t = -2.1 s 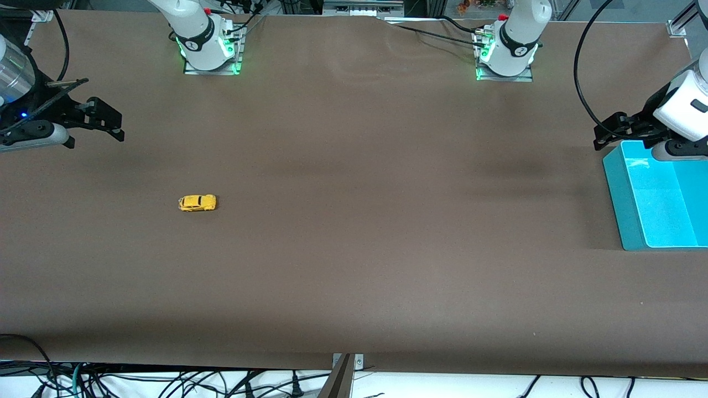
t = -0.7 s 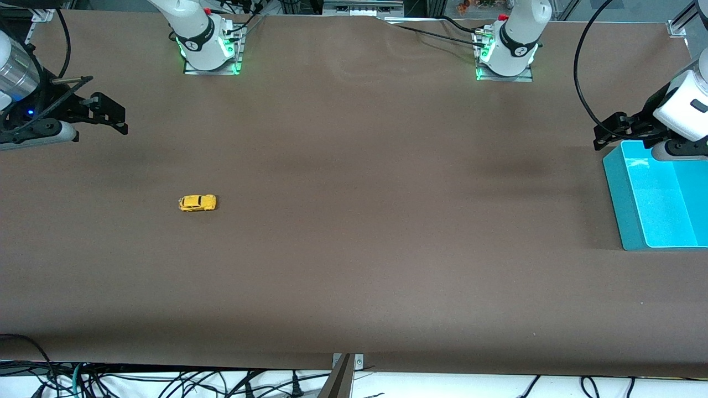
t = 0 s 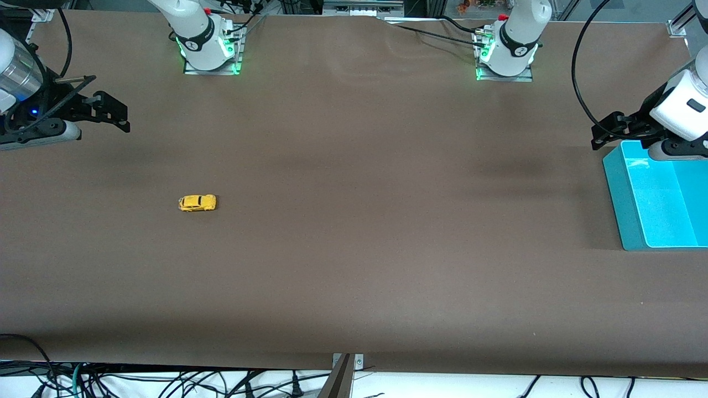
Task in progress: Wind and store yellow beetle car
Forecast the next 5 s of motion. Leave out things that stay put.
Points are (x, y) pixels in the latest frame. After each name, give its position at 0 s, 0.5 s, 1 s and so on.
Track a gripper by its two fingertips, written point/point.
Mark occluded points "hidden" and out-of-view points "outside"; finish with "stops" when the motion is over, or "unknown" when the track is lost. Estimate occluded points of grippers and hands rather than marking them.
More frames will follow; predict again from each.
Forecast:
robot's right gripper: (82, 135)/(126, 128) (84, 136)/(127, 129) (86, 139)/(129, 132) (105, 149)/(146, 138) (131, 165)/(163, 143) (157, 193)/(176, 165) (174, 215)/(185, 186) (181, 220)/(190, 191) (191, 221)/(196, 193) (193, 213)/(198, 187) (194, 209)/(196, 192)

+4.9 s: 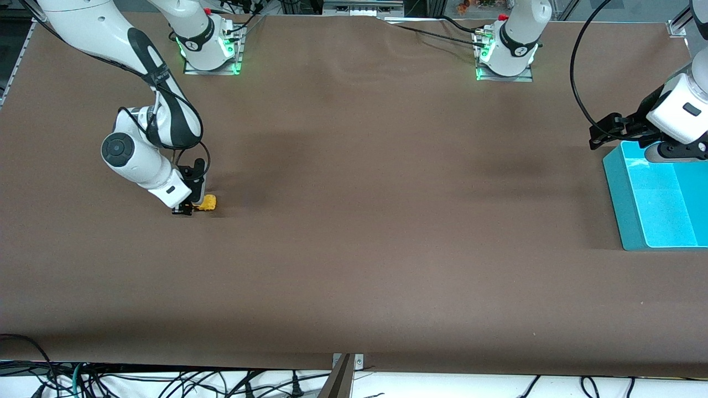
yellow beetle toy car: (198, 203) (197, 202) (193, 202) (180, 203) (167, 203) (154, 203) (140, 202) (137, 201) (164, 202) (253, 209) (375, 220)
robot's right gripper: (194, 210)/(197, 191) (194, 208)/(196, 195) (190, 208)/(191, 196) (180, 209)/(181, 196) (168, 209)/(168, 197) (149, 209)/(150, 197) (134, 207)/(135, 195) (129, 206)/(131, 194) (128, 213)/(131, 187) (125, 221)/(131, 190) (116, 211)/(133, 179)

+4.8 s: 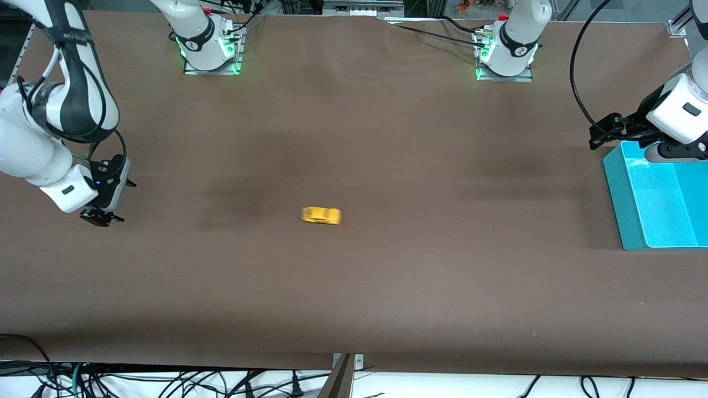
yellow beetle toy car: (321, 216) (439, 225) (474, 227) (510, 230) (539, 232) stops
robot's left gripper: (594, 144)/(638, 143) (594, 144)/(638, 143) (594, 144)/(638, 143) (594, 143)/(639, 145) (597, 142)/(642, 147) (602, 144)/(646, 156) (601, 151)/(632, 178) (591, 177)/(612, 208) (563, 201)/(577, 232) (545, 218)/(553, 248) (539, 219)/(544, 247)
robot's right gripper: (120, 219)/(131, 187) (111, 200)/(136, 169) (99, 165)/(136, 145) (76, 126)/(119, 117) (70, 114)/(113, 107) (65, 118)/(109, 111) (64, 124)/(108, 117) (60, 130)/(105, 123) (53, 131)/(99, 126) stops

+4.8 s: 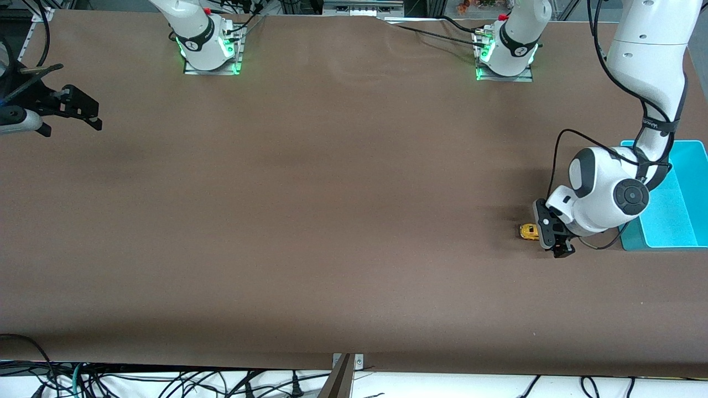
yellow beetle toy car: (539, 232) (539, 233) (539, 233) (558, 229) (599, 221) (634, 210) (659, 195) stops
robot's left gripper: (542, 219)/(548, 248) (536, 218)/(541, 246) (535, 224)/(537, 241) (541, 228)/(544, 243) (579, 220)/(583, 236) (649, 196)/(653, 212) (663, 184)/(665, 199) (657, 186)/(660, 202) (676, 179)/(683, 209) (684, 161)/(698, 194) (654, 159)/(675, 192)

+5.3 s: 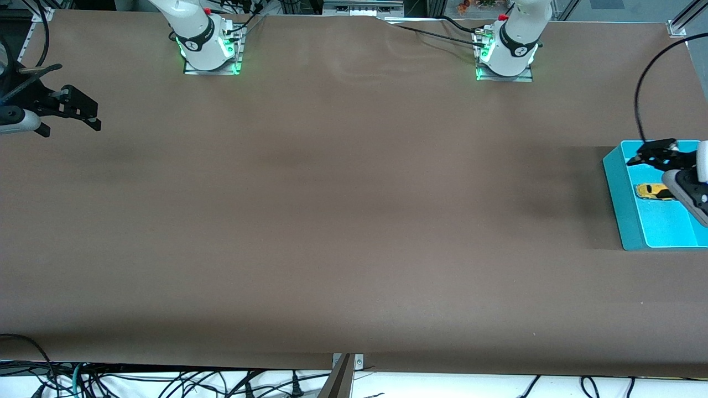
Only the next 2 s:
robot's left gripper: (631, 162)/(658, 192) (610, 154)/(653, 167) (615, 154)/(660, 155) (611, 148)/(655, 148) (611, 148)/(654, 148)

